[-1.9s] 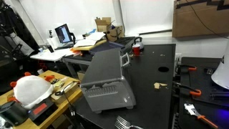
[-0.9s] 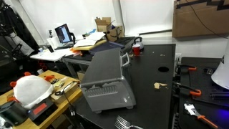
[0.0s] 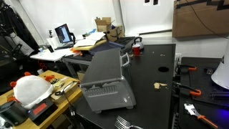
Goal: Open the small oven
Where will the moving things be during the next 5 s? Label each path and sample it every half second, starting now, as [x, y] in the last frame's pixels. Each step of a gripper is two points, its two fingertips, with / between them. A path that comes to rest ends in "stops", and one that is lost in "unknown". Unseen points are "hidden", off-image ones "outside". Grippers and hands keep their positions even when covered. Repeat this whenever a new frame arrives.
gripper: [155, 5]/[147, 2] [148, 11]/[139, 10] [146, 16]/[136, 17] [145, 21]/[134, 24] [143, 29]/[131, 34] [145, 37]/[133, 43] [144, 43]/[132, 50] [139, 49]/[126, 55] [137, 52]/[124, 57] [139, 51]/[125, 56] [142, 51]/[129, 56]

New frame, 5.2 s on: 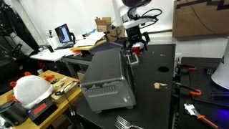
small oven door: [131, 73] [138, 77] [145, 81] [147, 82] stops
gripper: [145, 51]/[132, 55] [155, 49]/[142, 54] [159, 45]/[146, 50] [157, 39]/[144, 43] [155, 39]/[144, 44] [152, 45]/[145, 49] [153, 51]/[147, 56] [154, 50]/[150, 56] [149, 44]/[145, 49] [146, 35]/[143, 40] [150, 23]/[147, 26]

